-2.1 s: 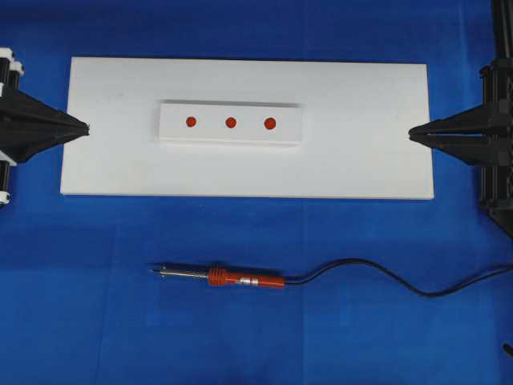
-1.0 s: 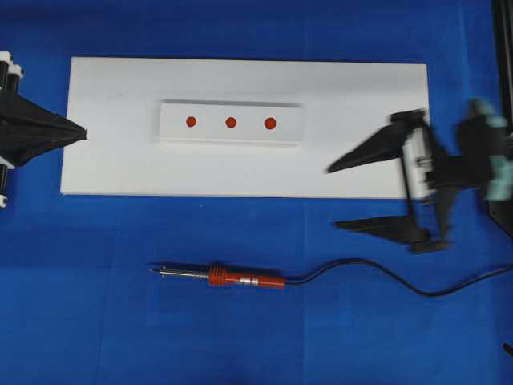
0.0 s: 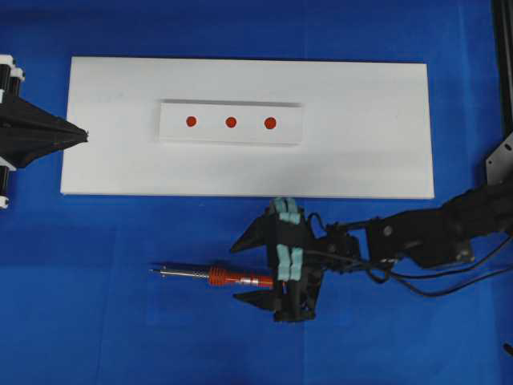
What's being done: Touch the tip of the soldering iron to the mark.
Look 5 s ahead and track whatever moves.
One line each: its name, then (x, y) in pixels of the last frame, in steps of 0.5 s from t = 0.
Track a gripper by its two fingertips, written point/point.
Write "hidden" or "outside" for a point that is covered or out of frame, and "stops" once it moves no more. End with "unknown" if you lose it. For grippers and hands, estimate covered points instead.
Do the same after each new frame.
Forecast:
soldering iron with red handle: (217, 277) (217, 277) (217, 277) (219, 276) (229, 269) (235, 248) (242, 167) (247, 103) (261, 100) (269, 103) (269, 103)
robot's left gripper: (84, 131)/(83, 136) (84, 132)/(84, 137) (84, 131)/(83, 136) (84, 133)/(84, 138) (83, 134)/(82, 139) (82, 134)/(81, 139) (82, 138)/(81, 143) stops
robot's right gripper: (235, 300)/(236, 251) (233, 310)/(236, 267) (234, 288)/(234, 282) (234, 281)/(235, 275) (249, 276)/(249, 269) (253, 268)/(253, 261) (259, 171)/(259, 164) (264, 104)/(265, 97) (280, 109)/(282, 101) (293, 111)/(294, 104) (293, 111)/(295, 103)

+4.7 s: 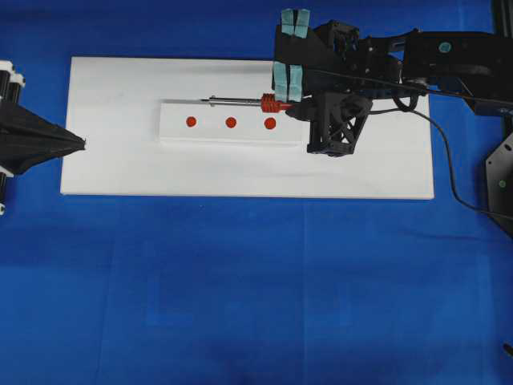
soldering iron with red handle: (269, 103) (269, 103) (261, 113) (257, 118) (254, 122) (254, 122) (254, 122) (260, 108) (267, 94) (287, 95) (306, 97)
robot's right gripper: (293, 111)/(294, 103) (293, 110)/(294, 103) (283, 117)/(285, 110) (273, 126)/(274, 119) (272, 127)/(273, 120) (272, 127)/(273, 120) (272, 127)/(273, 121) (279, 115)/(280, 109) (291, 98)/(292, 90) (302, 99)/(304, 92) (336, 106)/(337, 98)

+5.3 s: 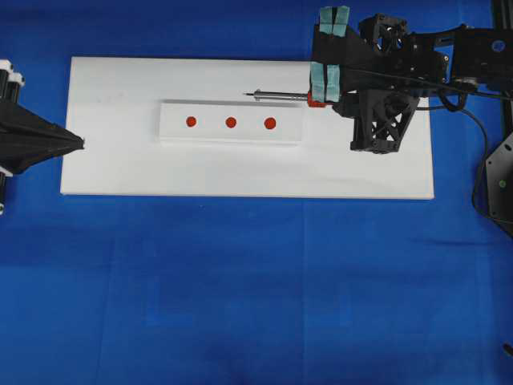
soldering iron with red handle: (317, 99) (316, 99) (311, 102) (303, 111) (295, 121) (294, 124) (294, 124) (294, 124) (298, 108) (307, 93) (316, 90)
robot's right gripper: (335, 105)/(336, 98) (334, 106)/(336, 98) (334, 105)/(335, 98) (317, 118)/(318, 111) (308, 129)/(309, 123) (308, 130)/(309, 123) (310, 130)/(311, 124) (310, 130)/(311, 124) (311, 119)/(312, 112) (323, 95)/(324, 87) (330, 97)/(331, 89)

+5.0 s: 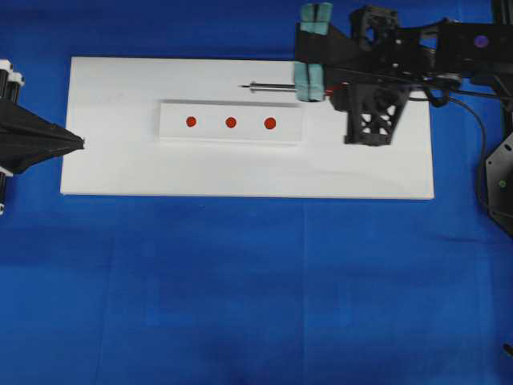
soldering iron with red handle: (317, 90) (355, 98) (358, 99) (351, 105) (345, 111) (338, 117) (336, 119) (334, 122) (332, 124) (333, 124) (339, 114)
robot's right gripper: (330, 97)/(332, 89) (374, 105)/(375, 98) (376, 108)/(378, 100) (376, 108)/(377, 100) (372, 108)/(374, 101) (354, 122)/(355, 116) (351, 131)/(352, 124) (351, 131)/(352, 125) (351, 131)/(352, 125) (352, 131)/(353, 125) (356, 120)/(357, 113)

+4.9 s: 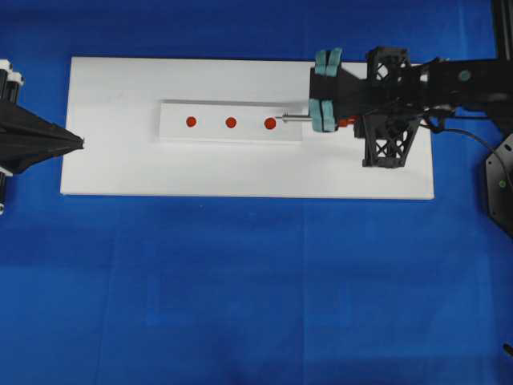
soldering iron with red handle: (337, 120) (346, 102) (343, 137) (339, 213) (320, 250) (258, 243) (224, 249) (210, 262) (209, 279) stops
robot's right gripper: (356, 126)/(357, 119) (362, 107)/(364, 100) (358, 143)/(360, 135) (361, 228)/(362, 220) (346, 254)/(347, 246) (265, 252)/(266, 244) (223, 253)/(224, 246) (223, 270)/(224, 262) (225, 286)/(226, 279) (226, 283)/(227, 275) (225, 303)/(231, 255)

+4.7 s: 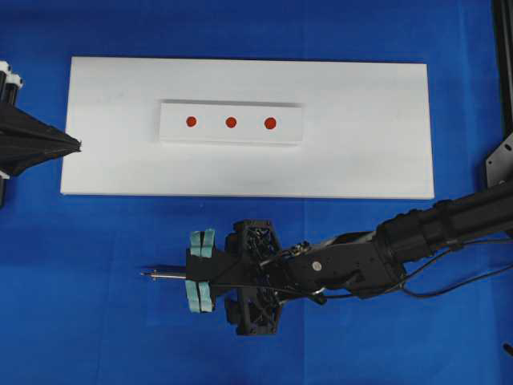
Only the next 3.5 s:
robot's right gripper: (224, 299)/(229, 259) (226, 299)/(233, 249) (240, 274)/(249, 219) (228, 190)/(242, 138) (267, 163)/(282, 108) (397, 156)/(404, 104) (430, 165)/(435, 115) (429, 165)/(434, 116)

